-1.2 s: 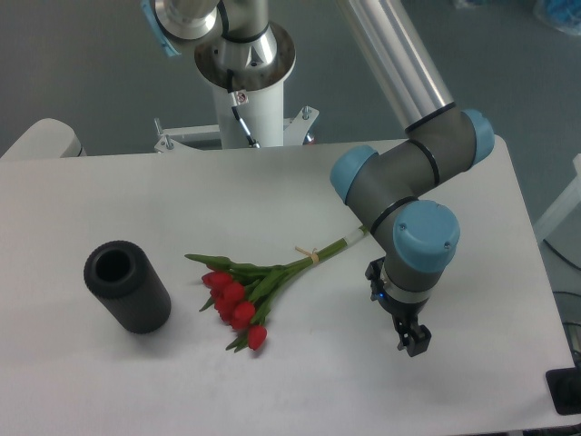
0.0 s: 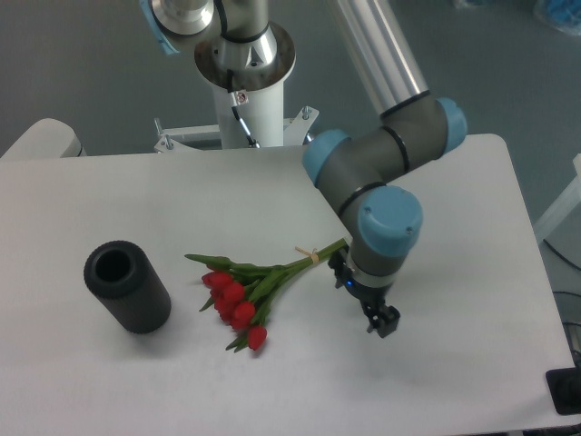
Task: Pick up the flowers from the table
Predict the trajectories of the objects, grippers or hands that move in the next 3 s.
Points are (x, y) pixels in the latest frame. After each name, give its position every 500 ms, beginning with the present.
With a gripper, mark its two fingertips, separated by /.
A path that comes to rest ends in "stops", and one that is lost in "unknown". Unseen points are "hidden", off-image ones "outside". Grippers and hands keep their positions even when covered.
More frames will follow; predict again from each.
bunch of red tulips: (263, 284) (263, 284) (263, 284) (264, 286) (275, 295) (308, 321) (342, 342)
gripper: (374, 327)/(344, 286) (322, 294)/(298, 254) (303, 289)/(279, 251) (287, 275)/(282, 268) (299, 285)/(299, 284) (332, 309)/(331, 308) (369, 331)/(368, 330)

